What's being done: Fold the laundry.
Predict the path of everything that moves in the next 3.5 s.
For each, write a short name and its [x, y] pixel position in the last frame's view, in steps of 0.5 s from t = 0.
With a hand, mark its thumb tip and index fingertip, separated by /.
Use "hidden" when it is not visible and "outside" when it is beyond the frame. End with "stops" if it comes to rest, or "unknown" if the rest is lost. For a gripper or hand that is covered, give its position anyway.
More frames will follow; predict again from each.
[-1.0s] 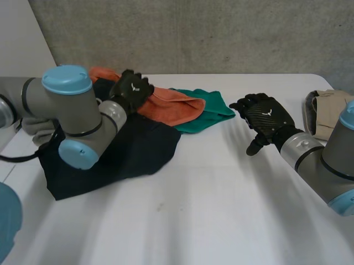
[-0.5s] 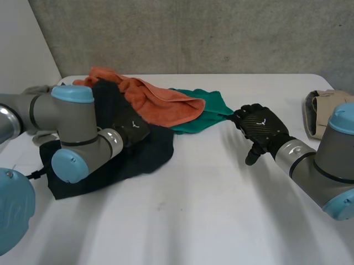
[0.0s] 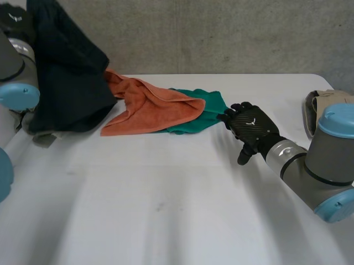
black garment: [67, 77] [71, 85] [74, 92] [76, 98] [76, 98] [72, 98] [66, 95] [60, 95]
green towel: [196, 111] [195, 111] [194, 111] [194, 110] [203, 114] [207, 114] stops
left black-gloved robot hand: [30, 34]/[32, 18] [41, 64]/[47, 37] [51, 94]/[61, 56] [56, 115]/[71, 67] [120, 97]/[144, 61] [165, 128]/[190, 92] [167, 124]/[190, 99] [169, 118]/[180, 106]
right black-gloved robot hand: [241, 162]/[218, 116] [229, 144]/[212, 110] [217, 126]/[206, 104] [208, 108]/[202, 96] [236, 72]/[225, 49] [244, 139]/[226, 80] [251, 167]/[233, 115] [260, 167]/[242, 115]

